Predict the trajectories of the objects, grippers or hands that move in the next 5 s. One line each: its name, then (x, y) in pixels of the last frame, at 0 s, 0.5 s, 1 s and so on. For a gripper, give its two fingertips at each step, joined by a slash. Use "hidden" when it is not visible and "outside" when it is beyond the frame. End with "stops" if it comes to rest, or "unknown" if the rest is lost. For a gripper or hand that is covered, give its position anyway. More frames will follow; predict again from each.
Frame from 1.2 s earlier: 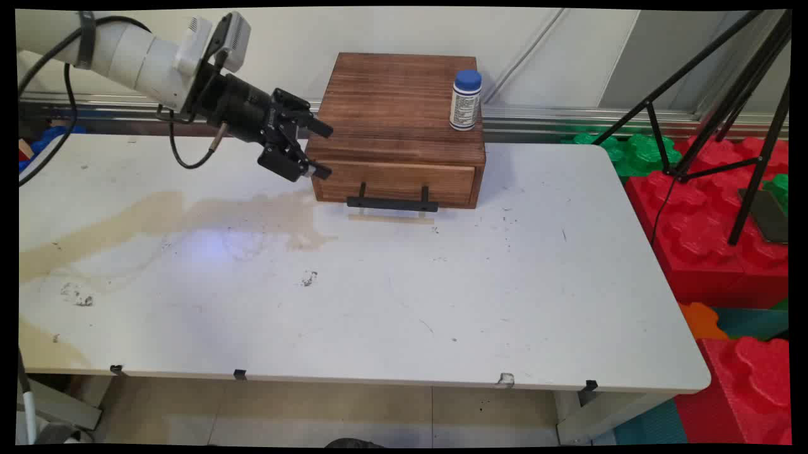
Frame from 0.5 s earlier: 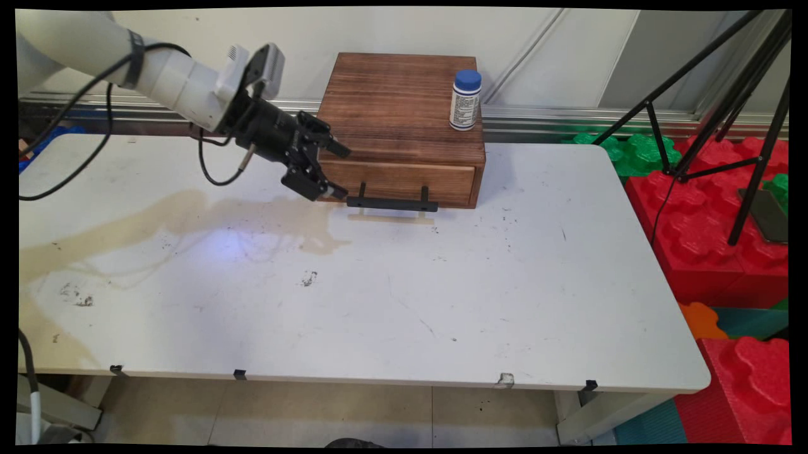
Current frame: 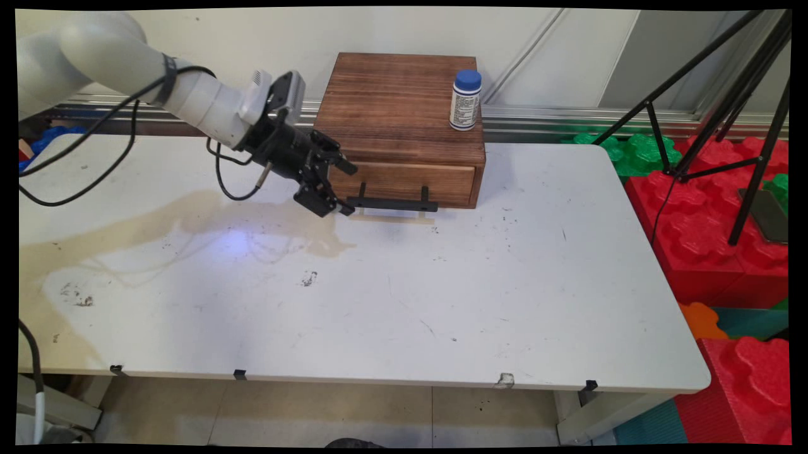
wooden drawer with black handle: (395, 161) (395, 161) (395, 161) (395, 161) (395, 168) (395, 178) (394, 190) (394, 204) (393, 217) (392, 226) (391, 234)
blue box: hidden hidden hidden hidden hidden (389, 165) (388, 176) (387, 191) (384, 207) (382, 221) (381, 230)
orange wrapped candy: hidden hidden hidden hidden hidden hidden hidden (399, 163) (398, 177) (397, 187) (396, 194)
black robot gripper: (355, 170)/(352, 212) (364, 183)/(362, 225) (370, 189)/(368, 230) (375, 194)/(373, 234) (380, 203)/(377, 245) (384, 220)/(380, 262) (384, 234)/(380, 280) (383, 254)/(376, 301) (382, 276)/(372, 327) (382, 292)/(369, 346) (381, 303)/(367, 360)

